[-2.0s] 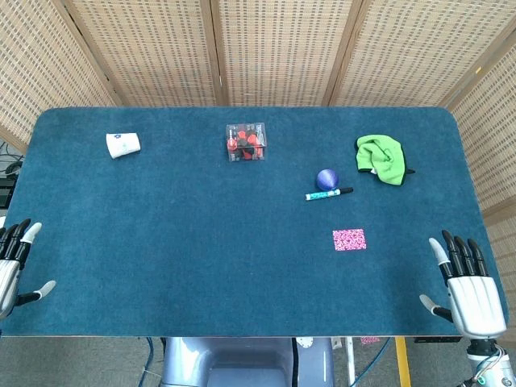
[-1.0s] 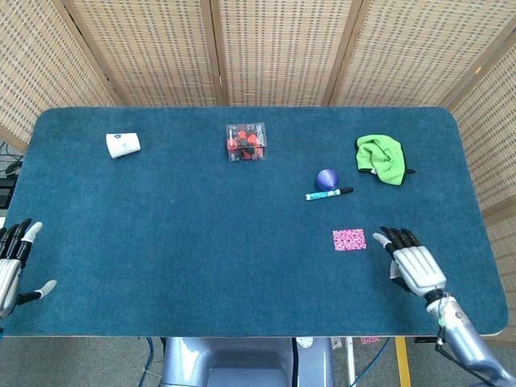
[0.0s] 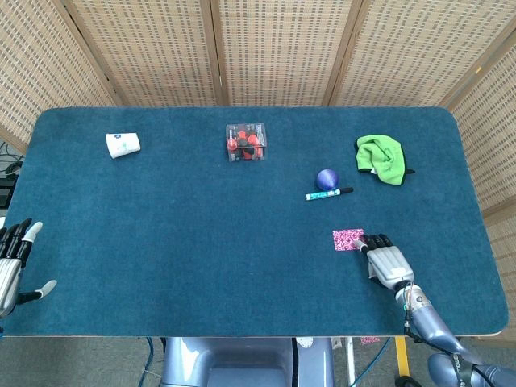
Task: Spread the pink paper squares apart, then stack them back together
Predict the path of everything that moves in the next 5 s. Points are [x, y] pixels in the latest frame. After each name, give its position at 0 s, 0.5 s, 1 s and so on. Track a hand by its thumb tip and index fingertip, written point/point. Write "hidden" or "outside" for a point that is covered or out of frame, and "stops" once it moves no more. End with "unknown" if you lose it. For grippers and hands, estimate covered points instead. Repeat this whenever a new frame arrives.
pink patterned paper square: [349, 239] [342, 255] [331, 274] [329, 278] stops
pink patterned paper square: hidden [344, 248] [344, 248] [344, 248] [336, 246] [319, 244] [299, 243] [291, 243] stops
right robot hand: [372, 276]/[355, 242] [367, 293]/[347, 258] [361, 301]/[337, 265] [358, 294]/[336, 259] [348, 291]/[328, 257] [330, 289]/[311, 255] [311, 291]/[291, 253] [300, 277]/[283, 237] [305, 257]/[293, 220] [333, 247]/[325, 214] [349, 252]/[341, 219]

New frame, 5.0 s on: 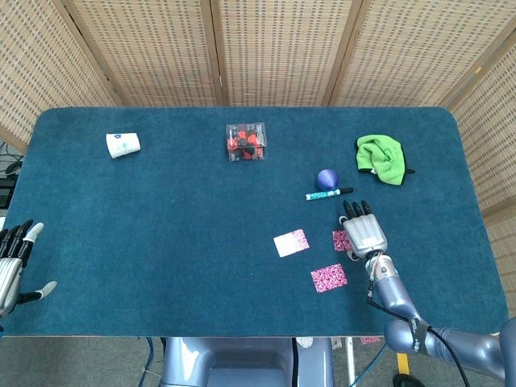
pink patterned paper square: [349, 239] [349, 239] [349, 239] [349, 239] [349, 239] [349, 239] [348, 239] [346, 241] [347, 256] [345, 270] [339, 275]
right robot hand: [349, 252]/[341, 219] [353, 252]/[346, 221] [353, 253]/[345, 222] [352, 252]/[344, 222] [351, 251]/[343, 223] [351, 251]/[343, 223] [350, 249]/[342, 223] [348, 250]/[340, 226] [351, 264]/[342, 240] [353, 280]/[342, 258] [345, 285]/[335, 262]

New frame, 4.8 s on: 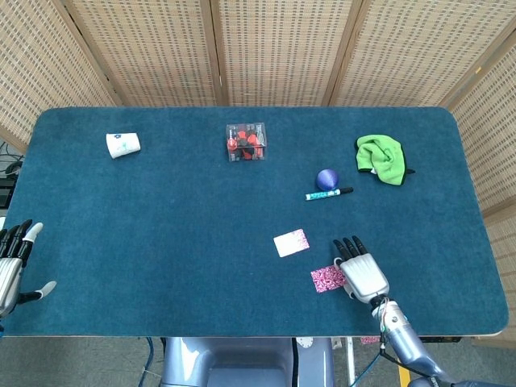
right robot hand: [346, 285]/[336, 263] [343, 285]/[333, 261] [342, 286]/[330, 259] [333, 278]/[321, 248] [311, 264]/[299, 236] [302, 259]/[289, 232] [298, 257]/[284, 230] [297, 256]/[283, 229] [296, 256]/[281, 228] [294, 253]/[281, 227] [296, 251]/[284, 226]

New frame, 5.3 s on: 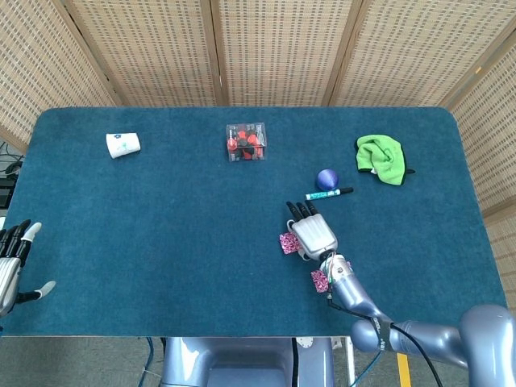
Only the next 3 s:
pink patterned paper square: [297, 241] [332, 252] [338, 268] [336, 273] stops
right robot hand: [300, 251]/[289, 225] [335, 264]/[326, 237] [342, 280]/[331, 252] [340, 284]/[329, 257] [340, 286]/[329, 257] [342, 285]/[330, 253] [345, 281]/[334, 248]

